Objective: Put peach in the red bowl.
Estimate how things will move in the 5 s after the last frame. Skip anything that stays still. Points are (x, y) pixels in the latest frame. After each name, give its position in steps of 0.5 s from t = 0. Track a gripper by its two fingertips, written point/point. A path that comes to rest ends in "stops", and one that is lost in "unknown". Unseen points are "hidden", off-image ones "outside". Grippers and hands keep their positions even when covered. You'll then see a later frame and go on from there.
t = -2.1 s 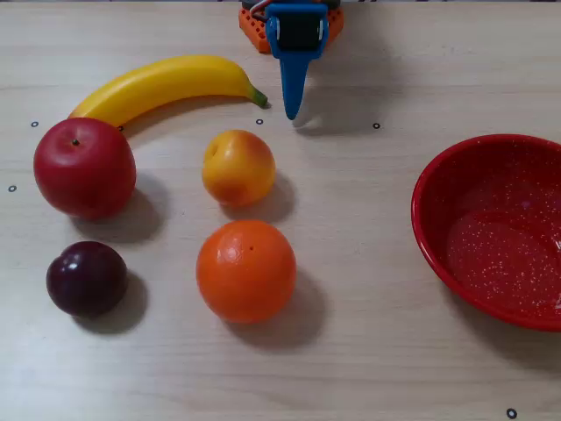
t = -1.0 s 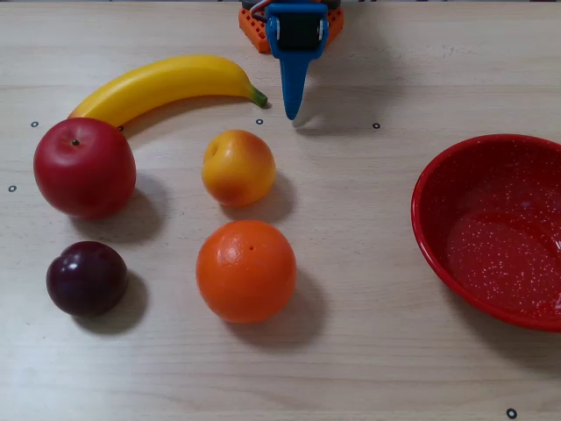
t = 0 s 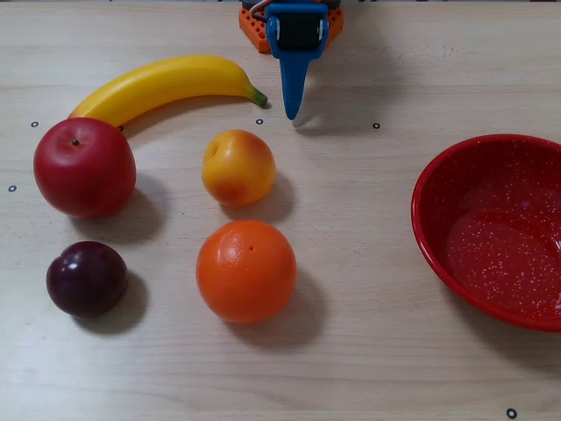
blue gripper: (291, 114)/(291, 118) (291, 114)/(291, 118) (291, 114)/(291, 118) (290, 114)/(291, 118) (288, 108)/(290, 111) (282, 94)/(287, 96) (266, 92)/(271, 94) (250, 91)/(256, 92) (226, 85)/(248, 87) (192, 84)/(252, 91) (189, 106)/(273, 105)

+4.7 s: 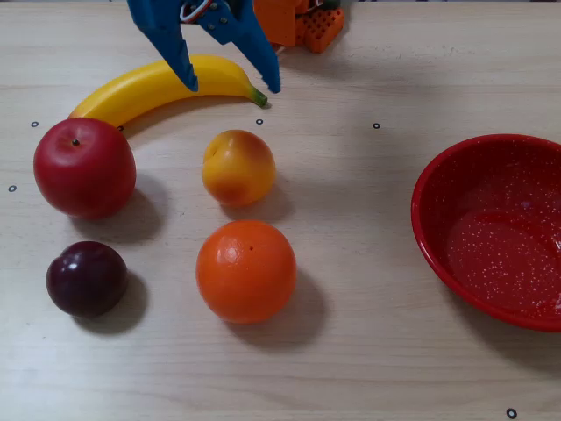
yellow peach: (238, 168) (238, 168) (238, 168) (238, 168) (238, 168) (238, 168) (238, 168) (237, 166) (234, 163) (221, 165) (197, 170)
blue gripper: (195, 90)/(276, 91) (186, 116)/(271, 115) (184, 133)/(271, 133) (210, 118)/(272, 140) (235, 104)/(273, 147) (249, 101)/(268, 160) (244, 116)/(257, 179) (242, 131)/(253, 196) (239, 142)/(250, 211) (236, 149)/(245, 219) (228, 151)/(235, 223)

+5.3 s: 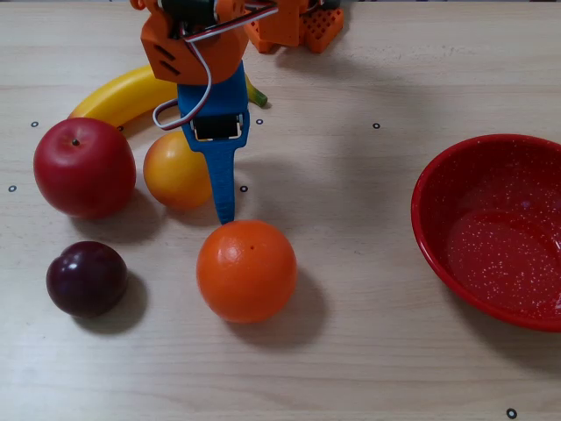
yellow peach: (181, 169) (202, 174) (228, 174) (232, 174) (234, 174) (233, 173) (233, 174) (233, 174) (234, 176) (234, 175) (220, 178)
blue gripper: (223, 150)/(227, 225) (216, 145)/(217, 220) (214, 146)/(216, 223) (216, 147)/(218, 224) (220, 148)/(225, 224) (224, 149)/(233, 224) (232, 152)/(245, 224) (238, 153)/(254, 224) (237, 153)/(251, 225) (237, 154)/(252, 223) (237, 156)/(251, 219)

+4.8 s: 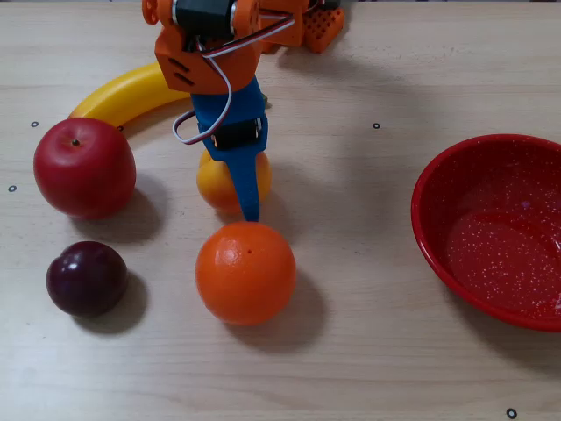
yellow peach: (234, 175) (196, 176) (173, 162) (171, 163) (170, 164) (170, 164) (170, 164) (162, 161) (165, 162) stops
red apple: (85, 168) (84, 168) (81, 168) (81, 168) (81, 168) (81, 168) (80, 168) (72, 166) stops
blue gripper: (237, 154)/(252, 222) (238, 159)/(250, 217) (229, 156)/(248, 212) (197, 134)/(236, 185) (167, 112)/(225, 152) (146, 108)/(206, 144) (146, 127)/(204, 159) (151, 146)/(208, 182) (155, 148)/(210, 186) (152, 150)/(208, 190) (150, 151)/(206, 194)

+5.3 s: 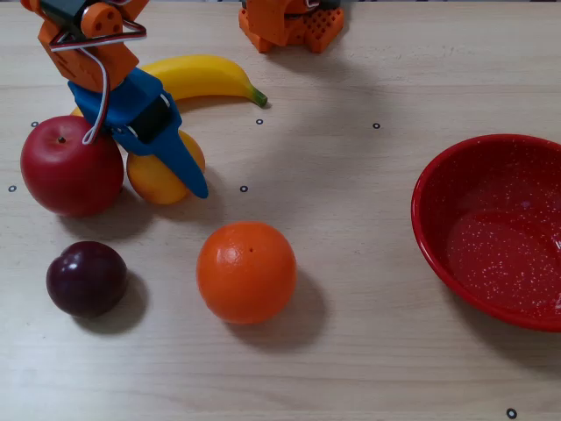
yellow peach: (166, 165) (167, 163) (177, 155) (189, 127) (247, 100) (347, 78) (465, 69) (494, 162) (502, 206) (505, 232) (504, 246)
blue gripper: (148, 152)/(204, 196) (149, 151)/(205, 195) (160, 144)/(215, 187) (169, 118)/(229, 163) (221, 95)/(291, 142) (314, 76)/(399, 122) (425, 66)/(522, 106) (456, 155)/(545, 207) (462, 202)/(556, 244) (471, 205)/(559, 231) (482, 179)/(559, 184)

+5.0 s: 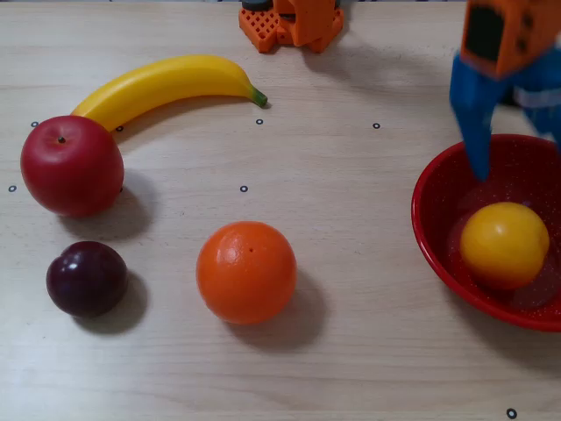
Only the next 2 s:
blue gripper: (482, 179)/(559, 184) (467, 83)/(511, 89) outside outside (281, 31)/(285, 33)

